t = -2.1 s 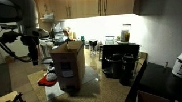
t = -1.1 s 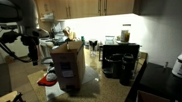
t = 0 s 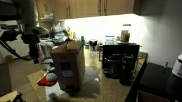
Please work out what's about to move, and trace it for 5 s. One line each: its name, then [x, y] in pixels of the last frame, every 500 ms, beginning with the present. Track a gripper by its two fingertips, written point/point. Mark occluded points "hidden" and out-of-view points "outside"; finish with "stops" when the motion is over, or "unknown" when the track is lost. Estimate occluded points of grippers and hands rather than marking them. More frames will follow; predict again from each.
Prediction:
gripper: [37, 63]/[34, 58] [45, 51]/[42, 47] [59, 48]/[56, 44] [66, 48]/[64, 44] [69, 54]/[68, 50] [70, 61]/[70, 58] [70, 63]/[70, 60] [69, 62]/[69, 59] [68, 61]/[68, 58] stops

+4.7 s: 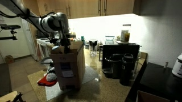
gripper: [68, 60]/[68, 58] [68, 60]/[68, 58] [71, 56]/[70, 54] [71, 51]/[70, 50] [73, 52]/[73, 51] [75, 55]/[75, 55] [76, 62]/[76, 61] [76, 65]/[76, 63] [75, 66]/[75, 65] [75, 66]/[75, 66] [75, 64]/[75, 64]

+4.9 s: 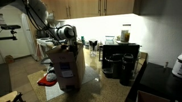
gripper: [75, 65]/[75, 65] [74, 63]/[74, 63] [76, 59]/[76, 59] [75, 54]/[75, 54] [73, 54]/[73, 53] [72, 55]/[71, 54] [71, 60]/[71, 59] [70, 65]/[70, 63] [69, 66]/[69, 65] [70, 67]/[70, 66] [70, 68]/[70, 67]

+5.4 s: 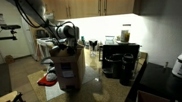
cardboard box: [69, 66] [69, 66] [70, 66] [69, 66] [69, 66] [69, 66] [69, 65] [69, 65] [69, 65] [69, 65] [65, 64]
gripper: [70, 68]/[70, 67] [73, 70]/[73, 69] [75, 72]/[75, 71] [75, 73]/[75, 72] [74, 72]/[74, 72] [74, 67]/[74, 67] [74, 61]/[74, 61] [74, 56]/[74, 56] [75, 50]/[75, 50] [72, 52]/[73, 51] [60, 63]/[61, 60]

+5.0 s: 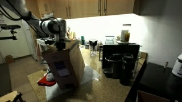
cardboard box: [65, 64] [56, 65] [59, 66] [65, 65] stops
grey and black clothing: [52, 69] hidden [49, 70] stops
gripper: [60, 63]/[61, 60] [49, 68]/[51, 65] [50, 68]/[53, 66] [64, 64]/[67, 62] [69, 61]/[71, 59] [73, 59]/[72, 57] [73, 61]/[71, 58] [73, 62]/[71, 59] [72, 62]/[70, 61] [72, 62]/[71, 62] [71, 62]/[71, 62]

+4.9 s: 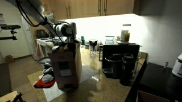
gripper: [71, 62]/[71, 62] [71, 60]/[71, 60] [70, 55]/[70, 55] [70, 54]/[70, 53] [72, 52]/[69, 50] [73, 55]/[69, 53] [73, 58]/[68, 56] [74, 58]/[69, 57] [74, 60]/[70, 59] [74, 61]/[71, 59] [73, 61]/[72, 60]

